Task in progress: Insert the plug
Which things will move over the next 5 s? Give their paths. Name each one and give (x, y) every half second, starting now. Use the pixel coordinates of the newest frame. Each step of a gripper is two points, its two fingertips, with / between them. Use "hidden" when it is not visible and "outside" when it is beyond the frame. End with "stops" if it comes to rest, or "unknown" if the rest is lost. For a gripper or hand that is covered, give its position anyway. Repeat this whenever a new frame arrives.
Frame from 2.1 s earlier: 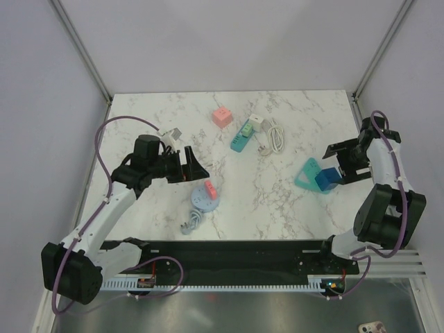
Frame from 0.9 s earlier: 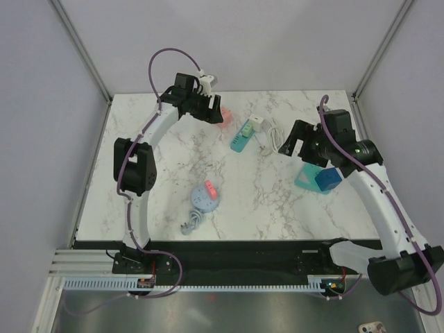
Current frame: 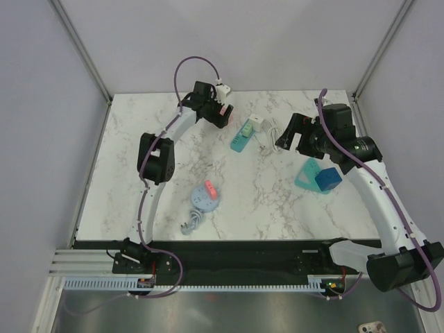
pink cube plug: (222, 117) (222, 119) (228, 125) (236, 128) (236, 111) (226, 111) (217, 118) (215, 119) (214, 119) (232, 116) hidden
robot's left gripper: (213, 114)/(227, 124) (219, 114)/(228, 122) (231, 107)/(238, 118) (239, 124)/(238, 139) (238, 110)/(239, 109) (222, 118)/(219, 103) (218, 126)/(214, 110) (218, 128)/(214, 111) (219, 129)/(215, 113) (225, 138)/(220, 114) (213, 148)/(219, 132)
robot's right gripper: (277, 142)/(299, 149) (278, 140)/(299, 147) (287, 142)/(308, 148) (293, 130)/(313, 131) (273, 131)/(294, 128) (239, 128)/(266, 116) (209, 129)/(236, 115) (203, 130)/(228, 116) (206, 125)/(224, 116) (220, 121)/(239, 112) (300, 118)/(318, 114)

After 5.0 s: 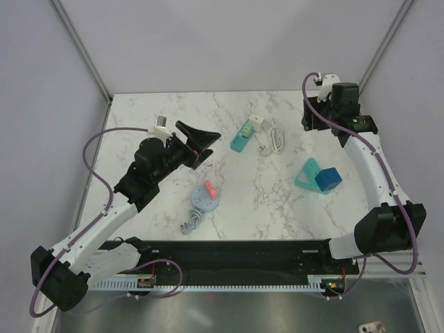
teal triangular power strip: (312, 177) (312, 177) (312, 177) (310, 176) (307, 175) (306, 174) (306, 174) (306, 174) (306, 174) (305, 175) (301, 173)
blue cube plug: (328, 179) (328, 179) (328, 179) (326, 179) (322, 178) (321, 178) (321, 178) (321, 178) (320, 178) (319, 179) (315, 177)
robot's left gripper: (212, 149)/(219, 134) (208, 171)/(225, 168) (217, 182)/(233, 187) stops
robot's right gripper: (303, 121)/(320, 117) (312, 157)/(325, 155) (312, 161)/(325, 159) (311, 158)/(323, 157) (311, 155)/(322, 155) (312, 151)/(324, 153) (312, 152)/(324, 153) (312, 152)/(324, 154) (311, 154)/(323, 156) (308, 157)/(321, 158) (301, 156)/(314, 157)

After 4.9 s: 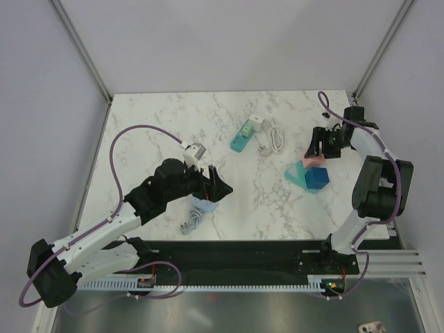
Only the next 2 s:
pink cube plug: (313, 159) (303, 156) stops
teal triangular power strip: (302, 174) (295, 171) stops
blue cube plug: (317, 178) (309, 174) stops
robot's left gripper: (215, 183)/(232, 188) (214, 183)/(232, 188) (213, 182)/(231, 188) (205, 171)/(224, 177) (206, 152)/(226, 162)
robot's right gripper: (305, 157)/(318, 158) (295, 155)/(309, 155) (292, 153)/(305, 153) (296, 134)/(318, 133) (291, 135)/(311, 138)

